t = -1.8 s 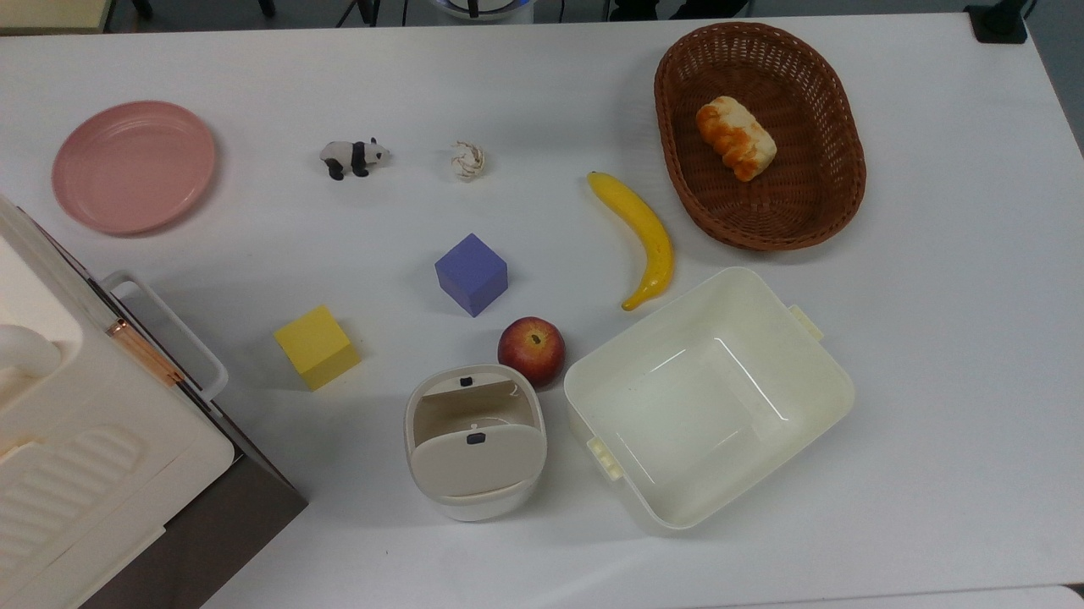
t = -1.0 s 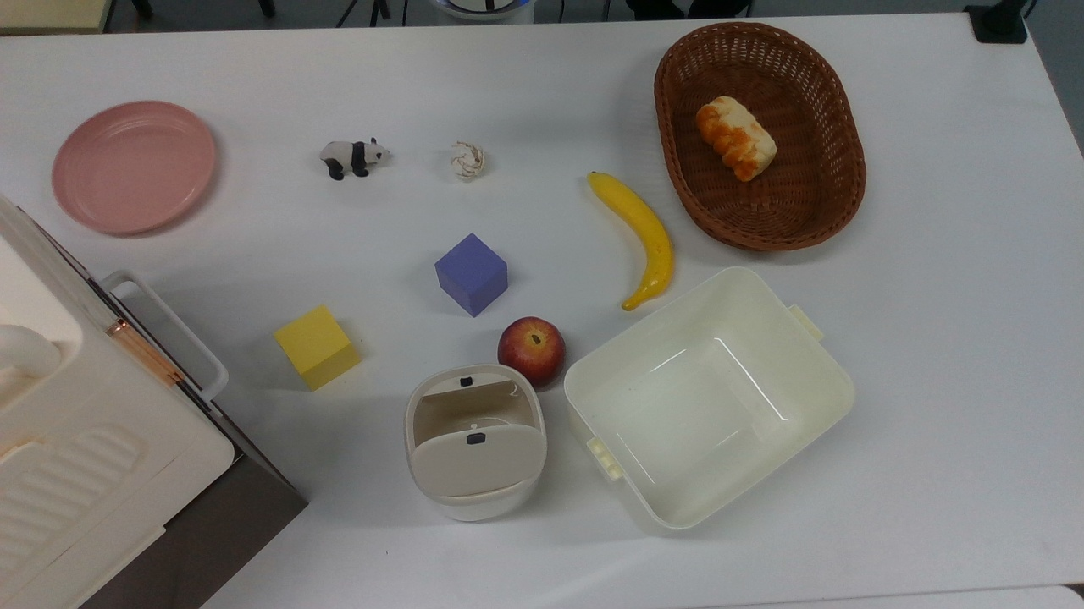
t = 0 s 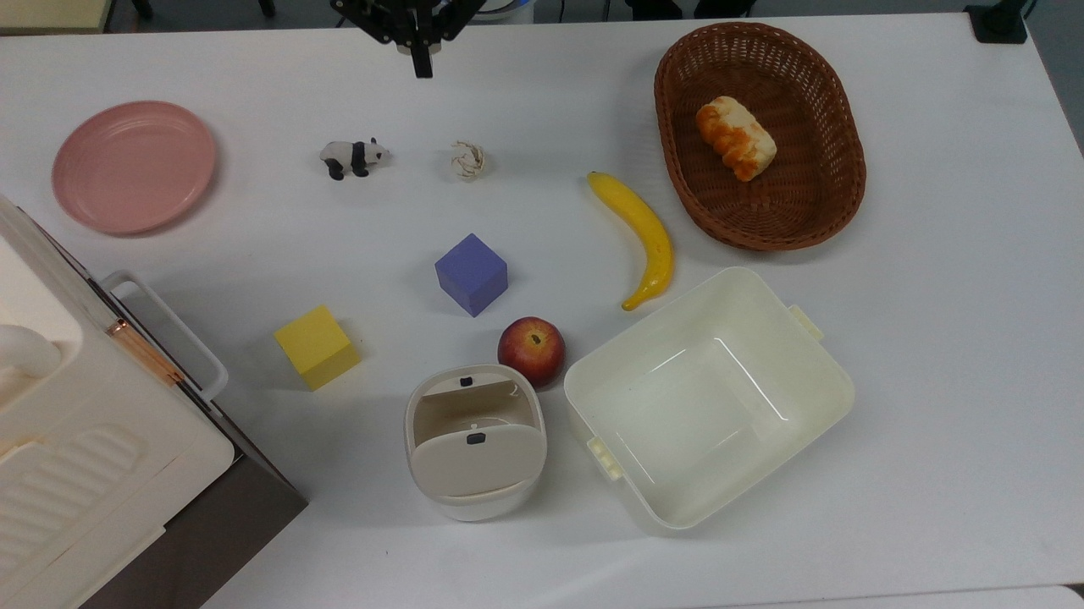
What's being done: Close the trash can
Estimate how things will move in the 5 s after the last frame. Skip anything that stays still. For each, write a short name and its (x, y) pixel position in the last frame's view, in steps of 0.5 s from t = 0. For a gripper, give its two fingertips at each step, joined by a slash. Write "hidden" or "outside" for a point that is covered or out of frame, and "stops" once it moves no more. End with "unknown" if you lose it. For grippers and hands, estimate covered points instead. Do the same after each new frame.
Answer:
gripper: (422, 74)/(423, 74) (404, 176)/(405, 176) (374, 289)/(375, 289) (383, 353)/(384, 353) (428, 400)/(429, 400) (428, 404)/(429, 404) (432, 422)/(433, 422) (439, 435)/(440, 435) (441, 448)/(442, 448) (441, 451)/(442, 451) (452, 451)/(454, 451)

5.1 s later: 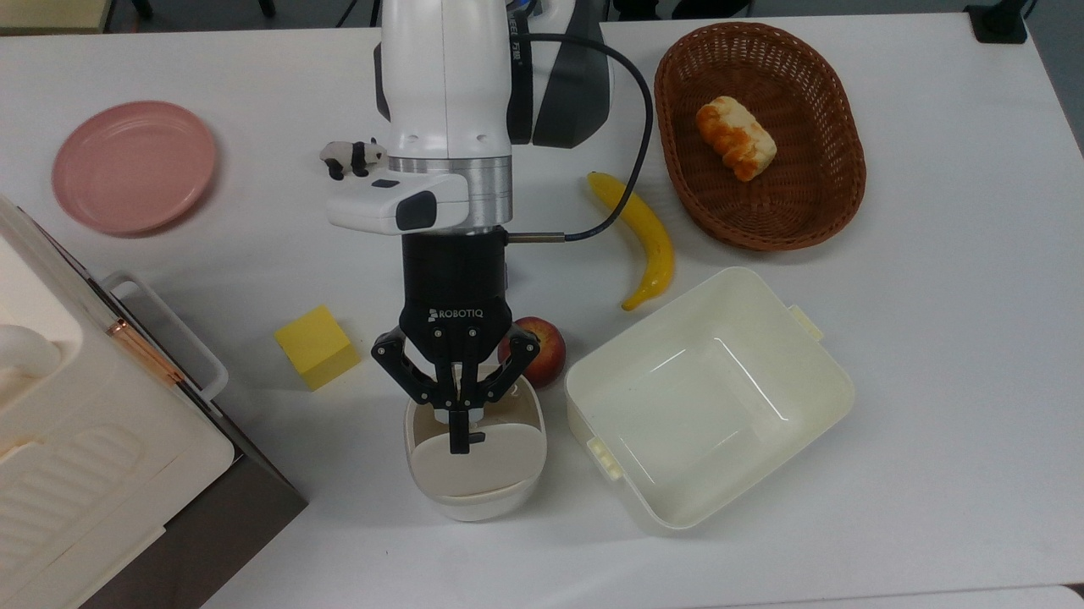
gripper: (458, 451)/(459, 451) (465, 453)/(466, 453) (466, 459)/(468, 459) (467, 450)/(468, 450) (468, 418)/(468, 418) (469, 402)/(470, 402) (471, 399)/(472, 399) (472, 396)/(473, 396) (472, 384)/(473, 384) stops

